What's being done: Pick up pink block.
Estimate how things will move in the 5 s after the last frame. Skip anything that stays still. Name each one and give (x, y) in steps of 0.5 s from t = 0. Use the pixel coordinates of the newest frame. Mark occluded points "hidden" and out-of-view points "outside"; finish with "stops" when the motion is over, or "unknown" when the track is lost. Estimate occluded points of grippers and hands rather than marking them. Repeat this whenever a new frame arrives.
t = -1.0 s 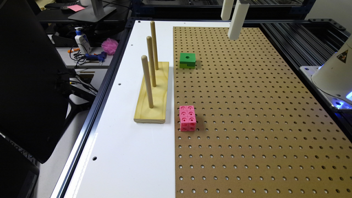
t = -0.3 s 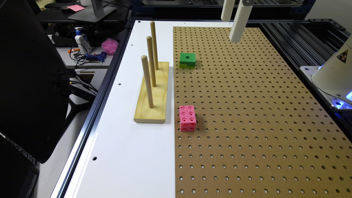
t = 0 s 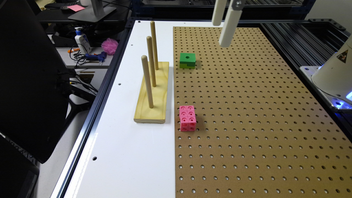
pink block: (188, 118) (188, 118) (188, 118) (188, 118) (188, 118) (188, 118) (187, 118) (187, 119) (187, 119) (187, 112) (189, 100)
gripper: (221, 31) (205, 41) (203, 58) (197, 84) (194, 100) (193, 101) (192, 114) (189, 115) (189, 119) (189, 114) (190, 101)

